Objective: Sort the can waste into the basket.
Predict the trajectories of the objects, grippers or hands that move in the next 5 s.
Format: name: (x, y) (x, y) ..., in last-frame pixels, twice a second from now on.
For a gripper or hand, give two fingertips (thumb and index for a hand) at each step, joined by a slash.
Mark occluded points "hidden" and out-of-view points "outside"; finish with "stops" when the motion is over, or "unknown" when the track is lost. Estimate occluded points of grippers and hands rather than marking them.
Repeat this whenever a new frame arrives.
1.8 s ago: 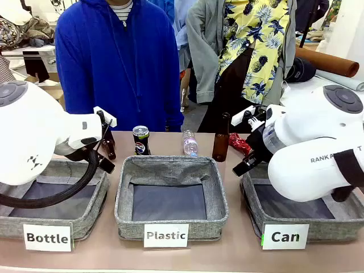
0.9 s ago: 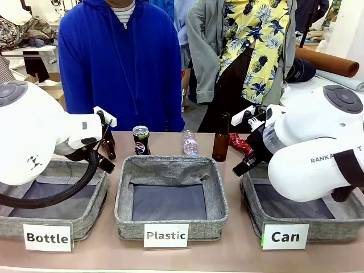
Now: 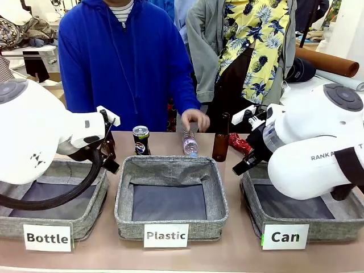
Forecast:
small plastic water bottle with blue cap: (190, 144) (189, 143) (190, 104) (197, 156) (193, 192) (191, 200) (188, 209) (187, 212) stops
brown glass bottle: (221, 139) (221, 139) (221, 139) (221, 139) (221, 139) (221, 139) (221, 139) (221, 139) (221, 139) (217, 134) (211, 124)
crushed red soda can: (243, 145) (243, 145) (243, 145) (243, 145) (243, 145) (243, 145) (243, 145) (243, 145) (243, 145) (246, 144) (251, 142)
hand on the right: (188, 130)/(201, 130) (179, 146)/(197, 148) (177, 109)/(198, 115) (183, 159)/(209, 165) (181, 173)/(214, 179) (180, 154)/(203, 158) (179, 135)/(191, 136) outside (192, 117)/(202, 121) (196, 112)/(202, 117) (203, 106)/(203, 111)
robot's left gripper: (115, 171)/(96, 159) (108, 135)/(85, 136) outside outside outside stops
robot's right gripper: (254, 157)/(234, 170) (275, 132)/(252, 128) outside outside outside (289, 137)/(266, 132) (289, 136)/(266, 132) (270, 135)/(252, 136) (256, 140)/(241, 143) (246, 144)/(232, 148) (255, 143)/(242, 145)

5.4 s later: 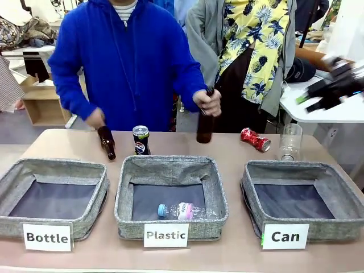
brown glass bottle: (206, 117) (159, 97) (123, 89) (93, 147) (70, 193) (69, 194) (68, 195) (67, 195) (66, 196) stops
crushed red soda can: (255, 140) (259, 139) (259, 139) (260, 138) (262, 139) (268, 142) (274, 145) (280, 149) (286, 152) (292, 155) (299, 158)
hand on the left: (104, 117)/(103, 125) (121, 96)/(124, 102) (127, 91)/(133, 99) (104, 146)/(90, 154) (88, 189)/(57, 196) (94, 179)/(68, 186) (101, 170)/(78, 176) (107, 160)/(89, 166) (114, 151)/(99, 156) (120, 142)/(110, 146) (127, 132)/(120, 136)
hand on the right: (208, 100)/(204, 106) (154, 76)/(154, 82) (118, 68)/(122, 73) outside outside outside outside outside outside outside outside
robot's right gripper: (308, 111)/(299, 101) (350, 119)/(354, 104) (334, 123)/(336, 109) (311, 114)/(304, 106) (285, 120)/(269, 120) (277, 123)/(262, 127) (269, 134)/(255, 137) (264, 139)/(251, 143) (259, 142)/(257, 143) (258, 141)/(256, 142) (268, 127)/(268, 127)

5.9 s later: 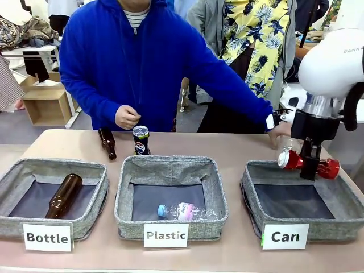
brown glass bottle: (107, 143) (107, 143) (107, 143) (107, 143) (107, 143) (107, 143) (107, 143) (107, 143) (100, 129) (92, 115) (27, 127)
crushed red soda can: (309, 164) (303, 187) (297, 209) (296, 212) stops
large clear plastic bottle: (289, 144) (249, 125) (210, 105) (168, 162) (165, 195) stops
hand on the left: (138, 115)/(139, 118) (138, 111)/(140, 114) (138, 107)/(140, 110) (134, 109)/(135, 111) (135, 109)/(136, 111) (131, 112)/(132, 115) (127, 115)/(127, 119) (123, 119)/(122, 122) (114, 116)/(109, 123) (104, 112)/(96, 124) (45, 128)/(29, 136)
hand on the right: (274, 146)/(286, 140) (234, 127)/(254, 127) (195, 108)/(222, 114) (163, 162)/(171, 161) (160, 154)/(168, 152) outside outside outside outside outside outside
robot's left gripper: outside outside outside outside outside outside outside outside (39, 113)/(25, 134) outside outside
robot's right gripper: (301, 178)/(301, 182) (305, 173)/(306, 181) (304, 166)/(303, 177) (298, 148)/(299, 142) (308, 118)/(329, 93) stops

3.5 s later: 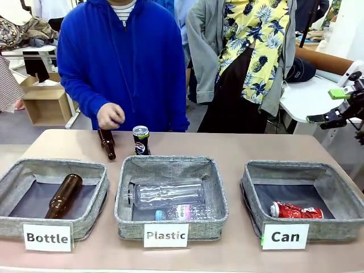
brown glass bottle: (107, 143) (100, 129) (92, 115) (27, 127) (20, 157) (30, 189) (34, 198) stops
hand on the left: (123, 119)/(122, 122) (114, 116)/(109, 123) (104, 112)/(96, 124) (45, 128)/(29, 136) (27, 149)/(12, 156) (22, 171)/(11, 177) (25, 163)/(20, 166) (85, 119)/(84, 124) (106, 113)/(105, 119) outside outside
robot's left gripper: outside (39, 113)/(25, 134) outside outside outside outside outside outside outside outside/(13, 114) (35, 99)/(41, 83)

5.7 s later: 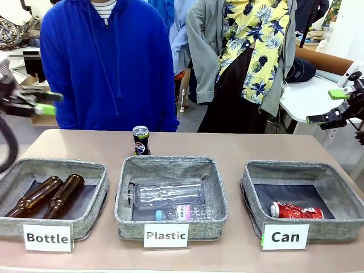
black Pepsi can: (142, 142) (142, 142) (142, 142) (142, 142) (142, 142) (140, 142) (136, 138) (97, 125) (48, 120) (89, 128) (255, 133)
robot's left gripper: (56, 111)/(63, 98) (100, 145)/(101, 130) (123, 149)/(123, 133) (132, 147)/(132, 133) (141, 150)/(141, 135) (149, 146)/(149, 137) (149, 142)/(150, 134) (124, 97)/(124, 94) (61, 124)/(63, 120) (99, 127)/(102, 122) (292, 136)/(294, 131)
robot's right gripper: (308, 120)/(328, 96) (308, 120)/(328, 96) (308, 120)/(328, 96) (308, 120)/(328, 96) (308, 120)/(328, 96) (308, 120)/(328, 96) (308, 120)/(328, 96) (308, 120)/(329, 96) (308, 120)/(329, 96) (312, 124)/(330, 99) outside

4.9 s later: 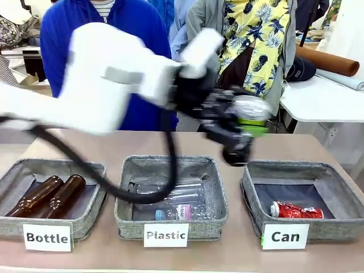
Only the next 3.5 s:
black Pepsi can: (244, 131) (301, 140) (294, 159) (287, 177) (280, 195) stops
robot's left gripper: (264, 135)/(266, 130) (324, 143)/(324, 139) (326, 150)/(325, 133) (321, 164)/(318, 140) (320, 162)/(316, 140) (287, 130)/(281, 114) (174, 128)/(174, 122) (53, 124)/(53, 126)
robot's right gripper: outside outside outside outside outside outside (277, 147)/(283, 131) (247, 141)/(249, 127)

